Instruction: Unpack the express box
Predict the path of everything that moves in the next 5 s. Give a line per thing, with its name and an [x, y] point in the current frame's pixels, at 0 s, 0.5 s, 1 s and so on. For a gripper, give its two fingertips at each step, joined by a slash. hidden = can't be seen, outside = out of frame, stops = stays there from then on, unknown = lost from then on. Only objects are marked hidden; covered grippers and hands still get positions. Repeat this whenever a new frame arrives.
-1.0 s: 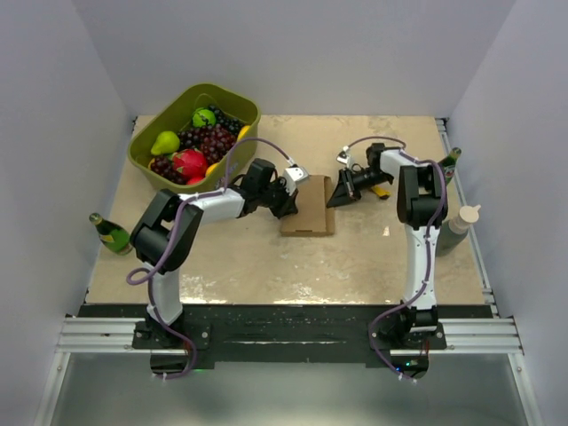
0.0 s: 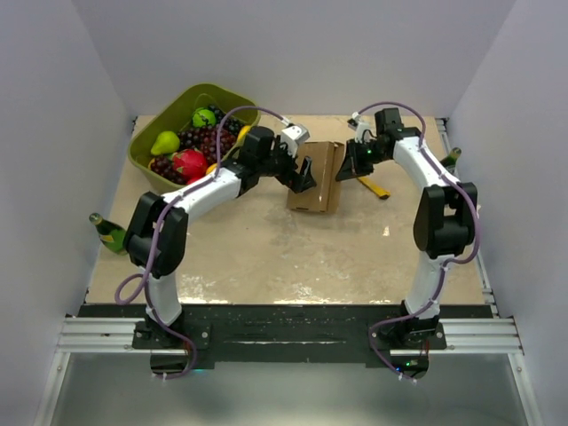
reddish-brown flat pad: hidden hidden [311, 182] [310, 184] [311, 185] [311, 185] [310, 181] [308, 174] [304, 170] [289, 164] [296, 245]
robot's left gripper: [299, 168]/[316, 184] [297, 168]/[321, 182] [244, 175]/[269, 184] [253, 139]/[278, 153] [308, 169]/[328, 185] [302, 178]/[324, 192] [308, 179]/[325, 189] [306, 175]/[310, 178] [303, 173]/[303, 173] [275, 158]/[275, 158] [273, 169]/[282, 192]
robot's right gripper: [337, 179]/[337, 179] [334, 179]/[334, 179] [346, 180]/[346, 180] [346, 182]/[346, 182] [345, 184]/[345, 184] [344, 183]/[344, 183] [345, 182]/[345, 182] [345, 183]/[345, 183] [346, 183]/[346, 183] [347, 182]/[348, 183] [349, 161]/[371, 160]

